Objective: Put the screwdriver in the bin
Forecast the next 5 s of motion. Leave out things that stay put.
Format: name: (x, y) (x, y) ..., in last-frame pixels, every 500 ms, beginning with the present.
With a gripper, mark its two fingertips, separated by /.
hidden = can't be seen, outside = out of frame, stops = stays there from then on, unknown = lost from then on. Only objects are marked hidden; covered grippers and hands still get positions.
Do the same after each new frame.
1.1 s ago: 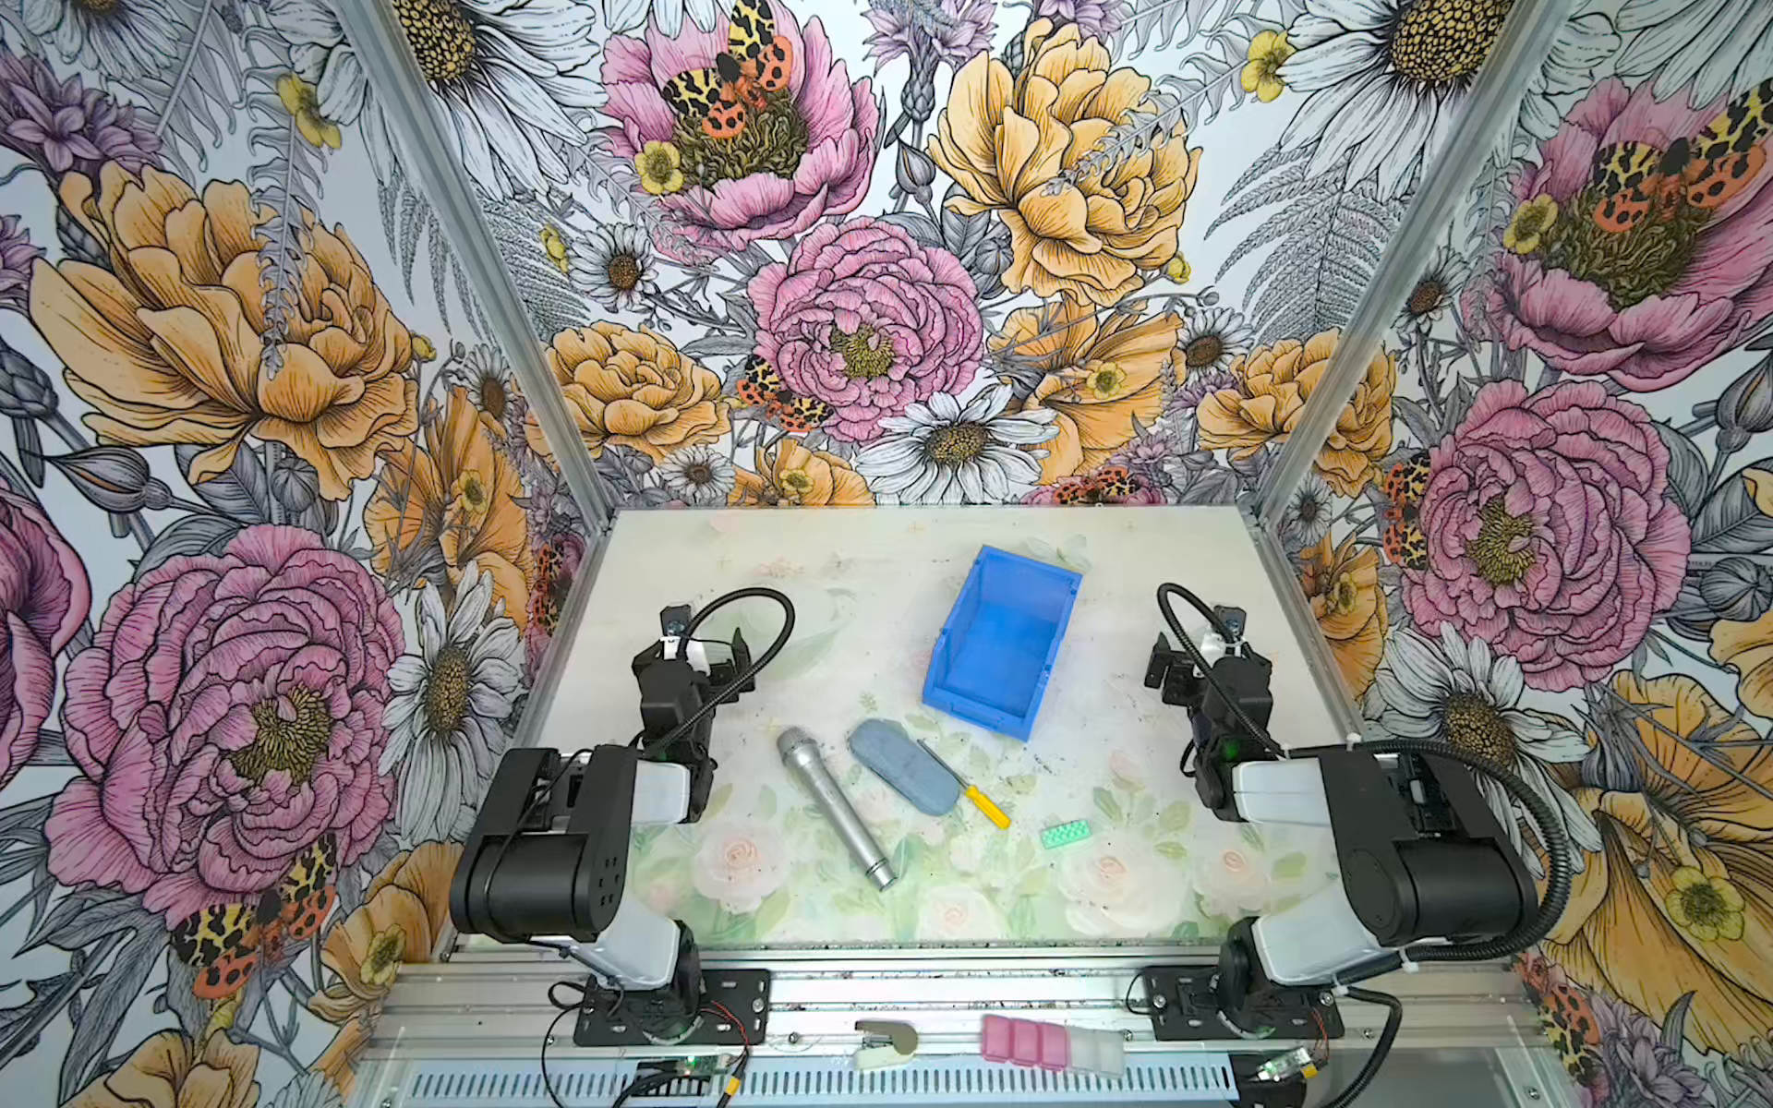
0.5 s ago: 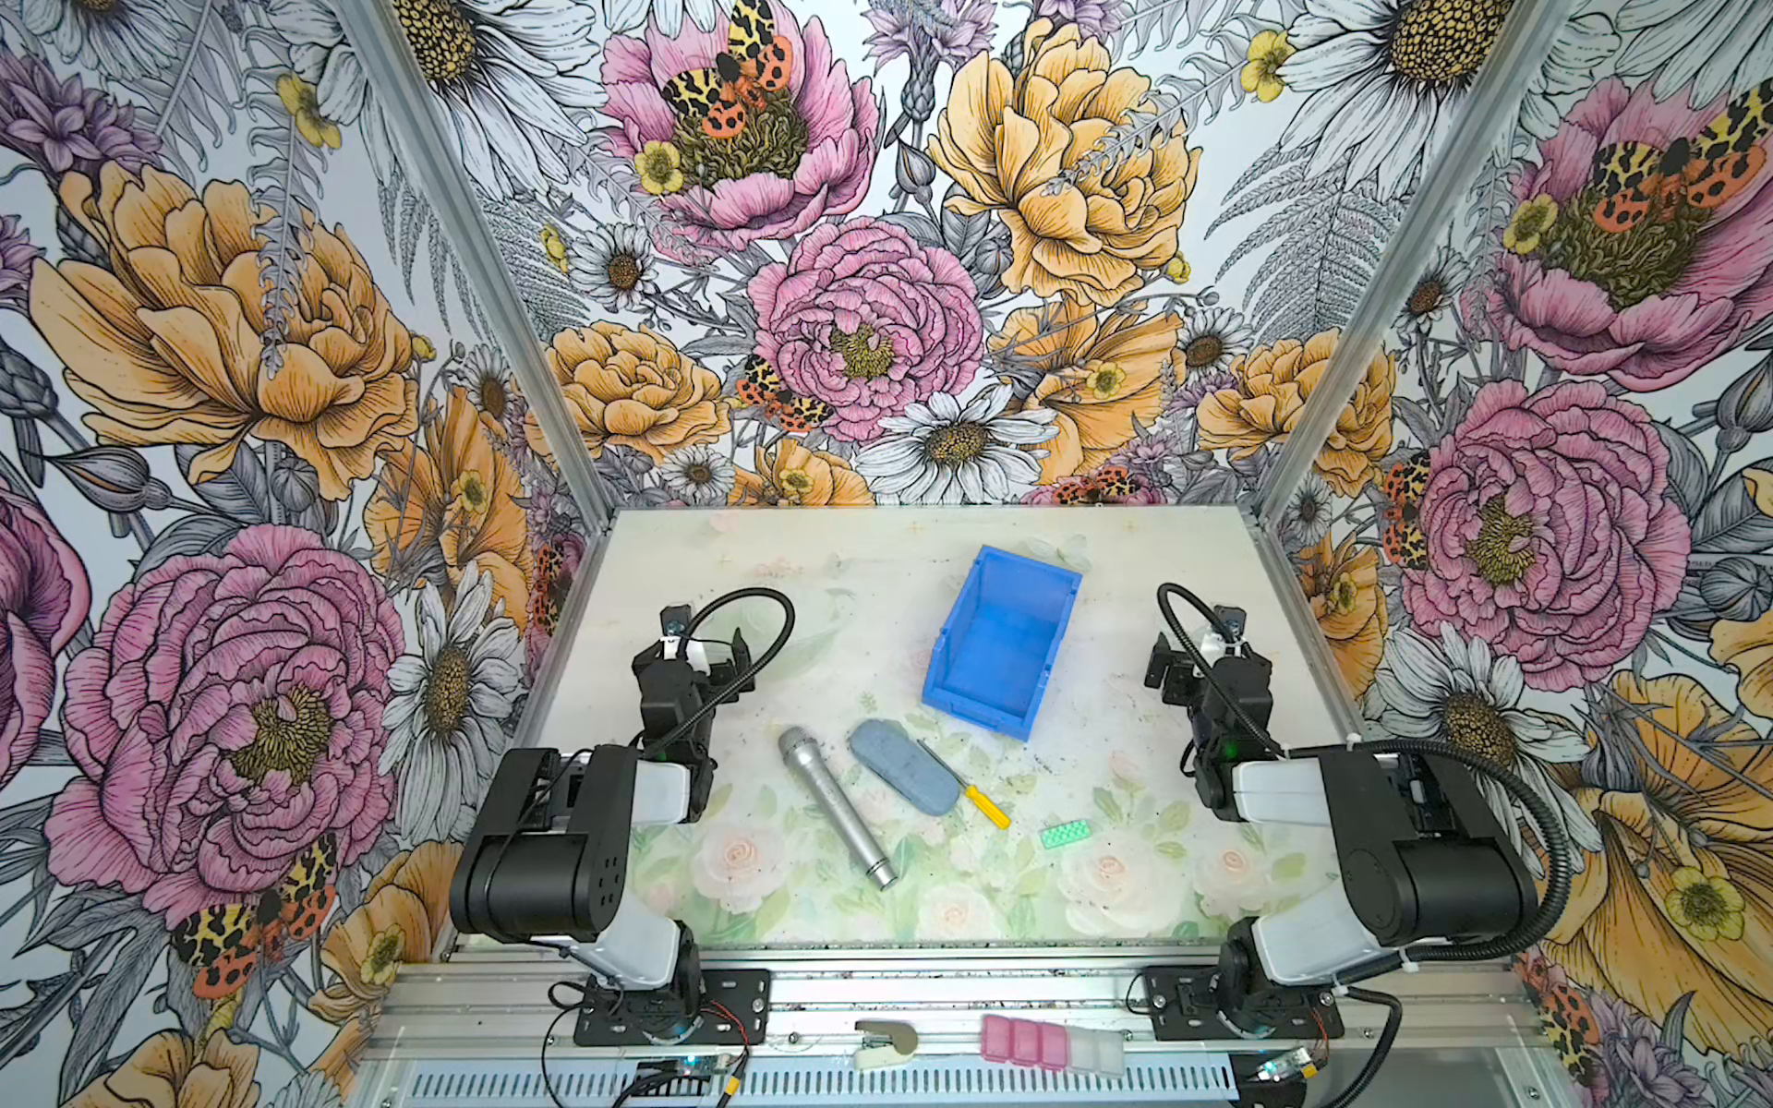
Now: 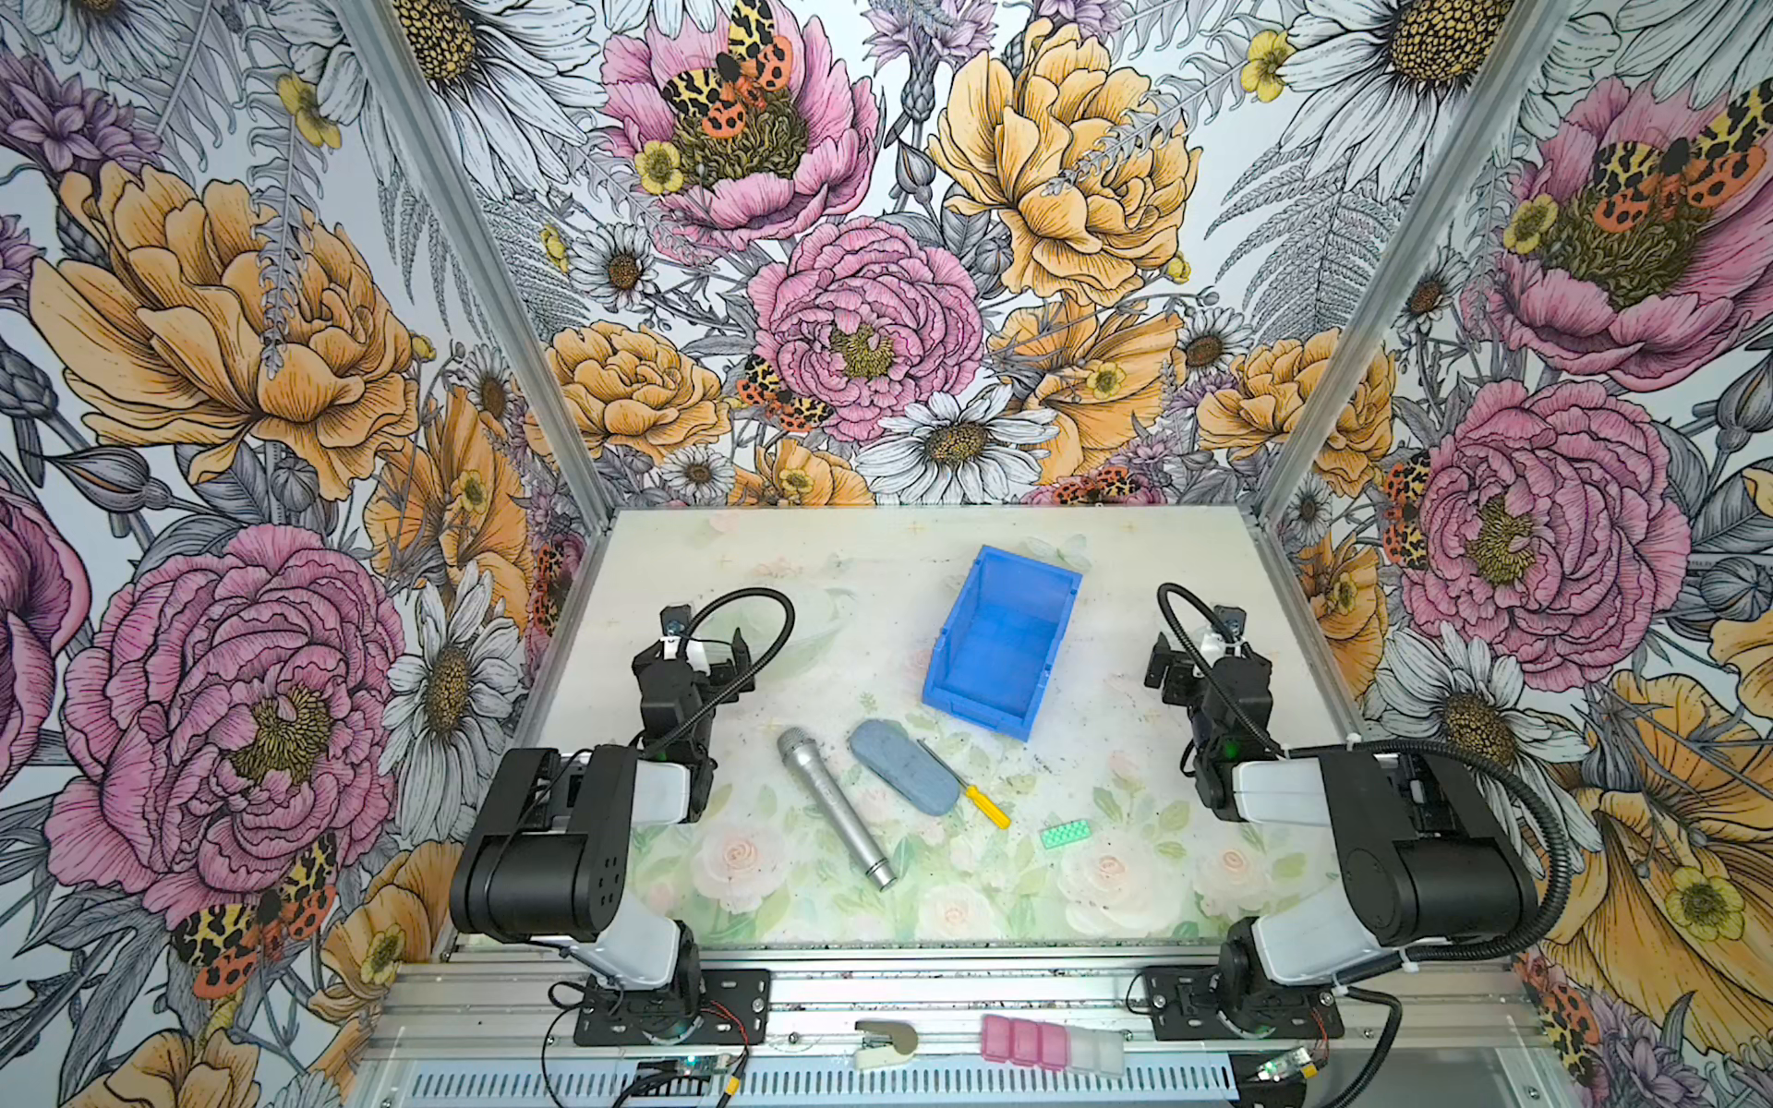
left gripper: (687, 634)/(740, 629) (687, 634)/(739, 629) (680, 631)/(732, 625) (683, 620)/(731, 615) (737, 636)/(777, 649) (805, 670)/(840, 690) (826, 686)/(857, 709) (820, 691)/(852, 710) (807, 694)/(840, 710) (792, 698)/(825, 712) (786, 698)/(823, 712)
right gripper: (1161, 637)/(1211, 637) (1161, 637)/(1211, 637) (1164, 635)/(1213, 635) (1160, 625)/(1206, 623) (1085, 686)/(1123, 674) (1024, 761)/(1056, 740) (991, 801)/(1022, 776) (976, 814)/(1005, 791) stops

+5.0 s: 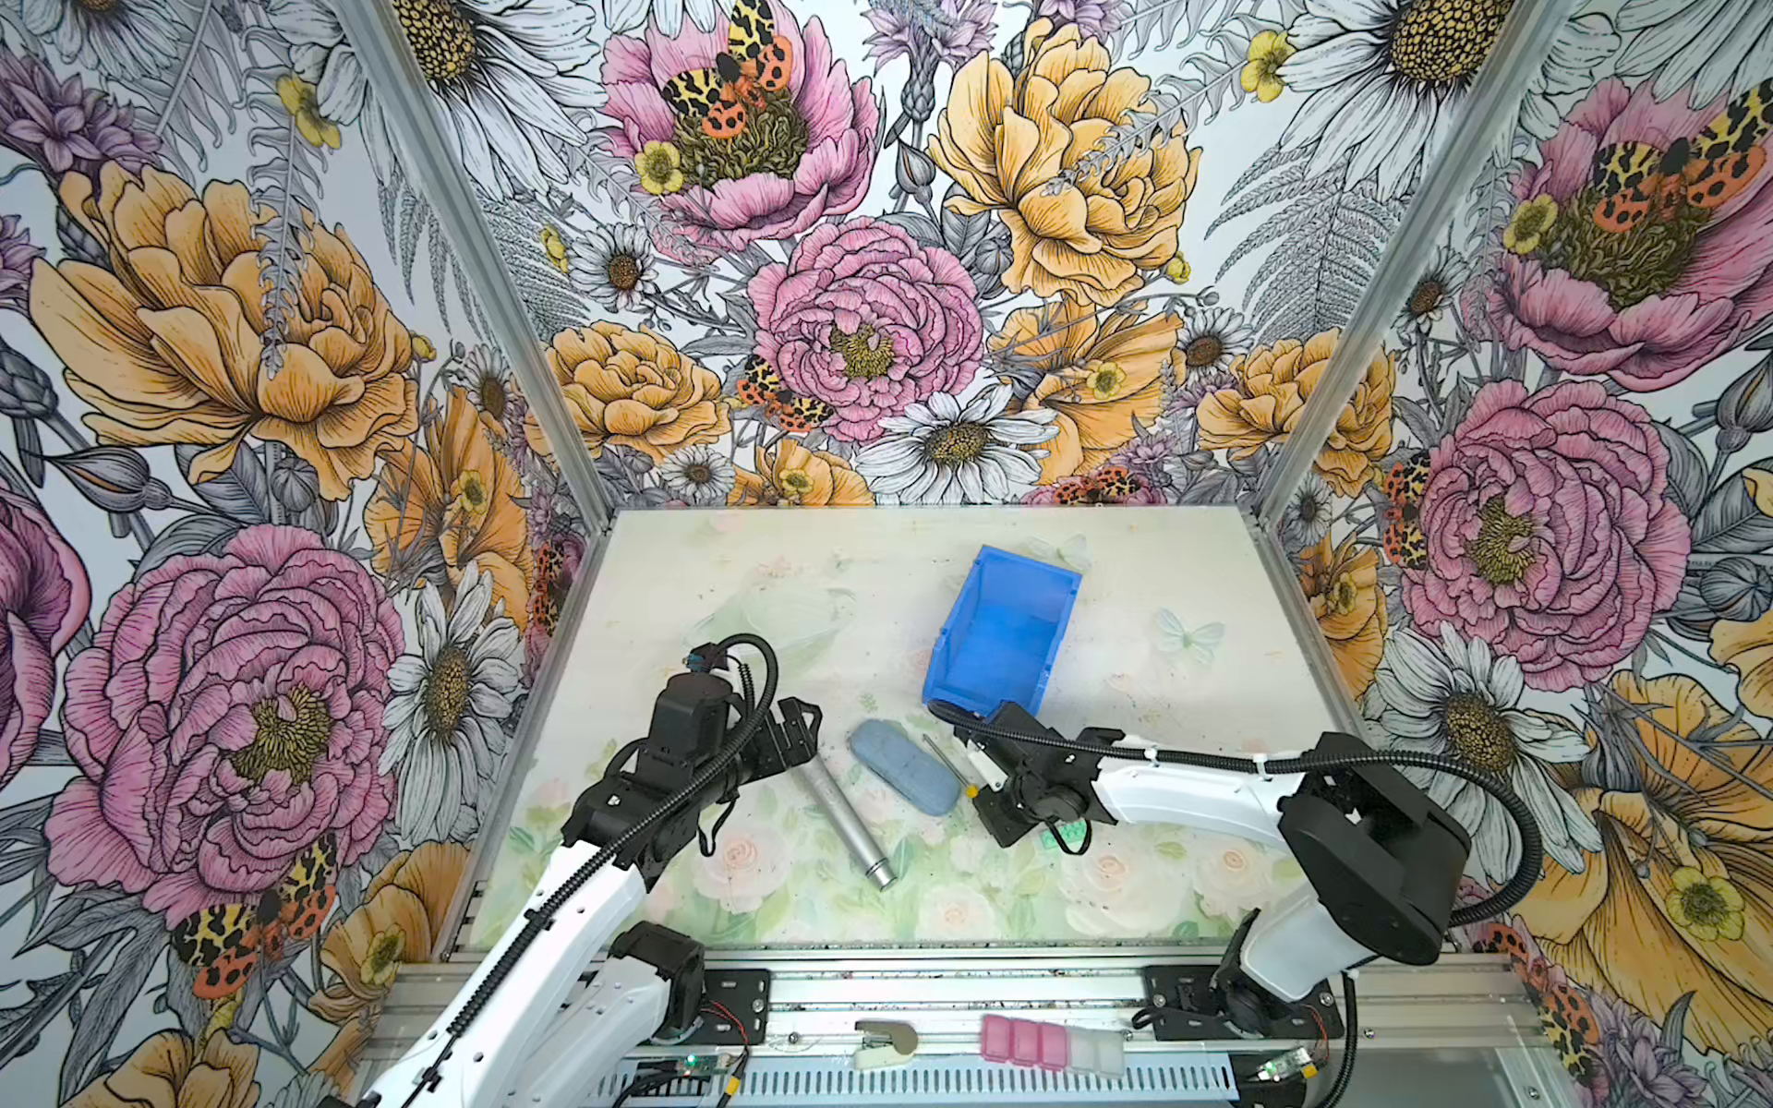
yellow-handled screwdriver: (972, 787) (989, 768) (992, 704) (994, 630) hidden hidden (981, 654) stops
left gripper: (787, 698)/(823, 712) (784, 700)/(820, 714) (781, 695)/(817, 706) (781, 697)/(821, 701) (804, 705)/(850, 709) (833, 713)/(880, 723) (839, 715)/(886, 726) (837, 715)/(884, 723) (754, 662)/(795, 665) (673, 670)/(720, 665) (672, 655)/(723, 648)
right gripper: (981, 806)/(994, 792) (994, 791)/(1009, 780) (993, 733)/(1010, 725) (986, 650)/(1005, 650) (980, 647)/(998, 648) (974, 650)/(991, 653) (968, 653)/(991, 660) (967, 645)/(1000, 654) (1014, 596)/(1050, 593) (1152, 623)/(1194, 620) (1155, 645)/(1202, 645)

